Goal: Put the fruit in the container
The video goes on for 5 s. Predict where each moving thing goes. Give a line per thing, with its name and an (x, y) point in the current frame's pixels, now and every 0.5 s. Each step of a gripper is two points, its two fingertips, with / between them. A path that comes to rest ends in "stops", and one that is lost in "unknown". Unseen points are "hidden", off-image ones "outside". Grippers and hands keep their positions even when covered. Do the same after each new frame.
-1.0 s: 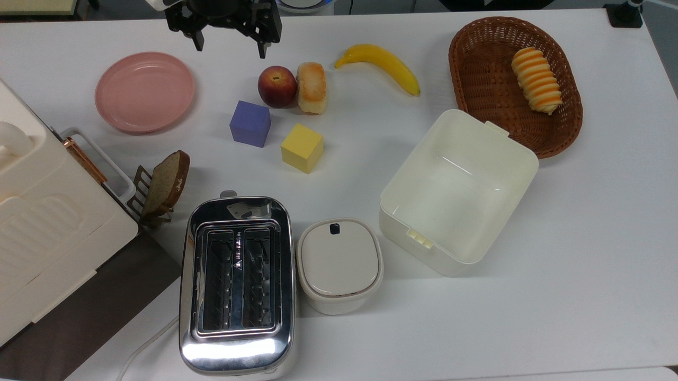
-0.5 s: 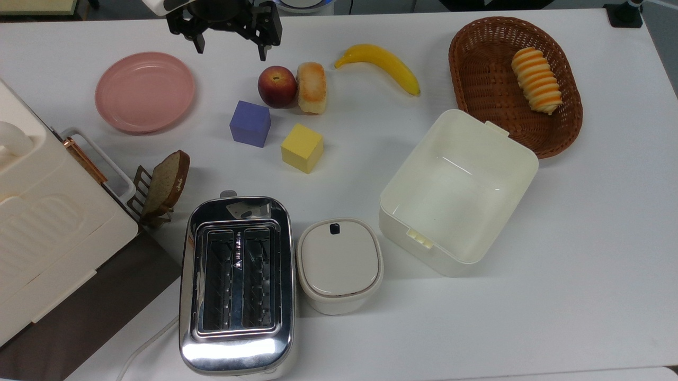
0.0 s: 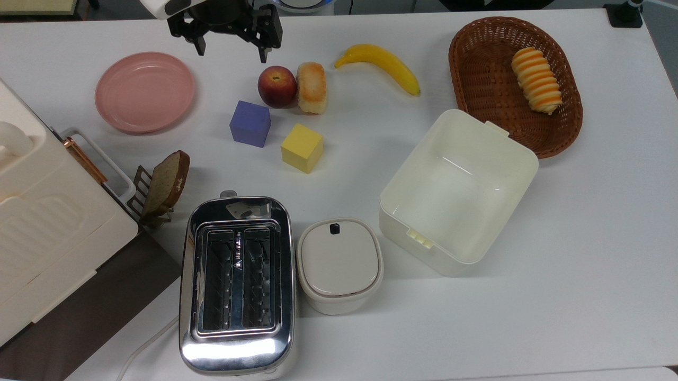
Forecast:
red apple: (278, 87) (278, 87) (278, 87) (278, 87) (278, 87) (278, 87) (279, 87) (284, 88) hidden (288, 68) (337, 74)
gripper: (205, 50)/(261, 57) (206, 55)/(262, 61) (210, 72)/(265, 73) (219, 86)/(270, 81) (240, 63)/(284, 49) (257, 66)/(297, 49) (260, 77)/(297, 59) (256, 81)/(294, 64) (266, 85)/(297, 70) (264, 62)/(299, 46) (303, 65)/(346, 53)

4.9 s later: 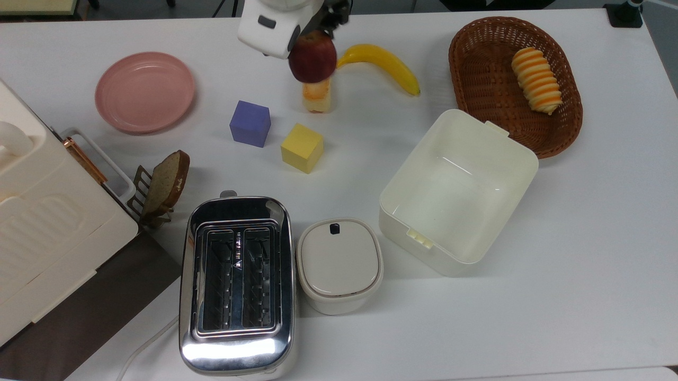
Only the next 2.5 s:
red apple: (312, 58) (404, 116) (444, 163) (471, 192) (485, 192) (487, 187)
gripper: (288, 52)/(328, 37) (385, 107)/(431, 105) (417, 147)/(460, 151) (408, 142)/(461, 147) (306, 66)/(360, 76) (205, 59)/(260, 68)

